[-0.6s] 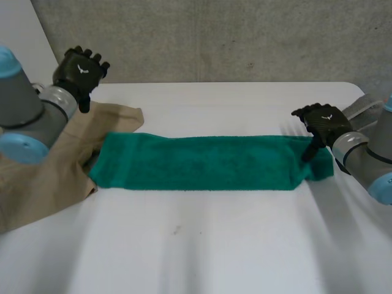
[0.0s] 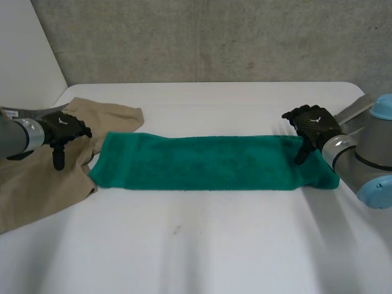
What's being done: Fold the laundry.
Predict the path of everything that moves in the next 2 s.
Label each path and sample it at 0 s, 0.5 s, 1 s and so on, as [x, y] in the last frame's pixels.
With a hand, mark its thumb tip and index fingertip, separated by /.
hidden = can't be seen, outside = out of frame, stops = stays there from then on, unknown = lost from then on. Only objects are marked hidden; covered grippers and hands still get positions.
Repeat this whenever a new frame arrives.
tan garment: [52, 160] [47, 157] [52, 146] [58, 134] [64, 123]
left robot hand: [59, 167]/[90, 135] [59, 140]/[78, 118] [72, 151]/[95, 121] [84, 162]/[111, 125] [96, 173]/[127, 128]
right robot hand: [298, 162]/[283, 116] [298, 165]/[282, 119] [304, 163]/[287, 116] [310, 160]/[293, 113] [317, 157]/[299, 110]

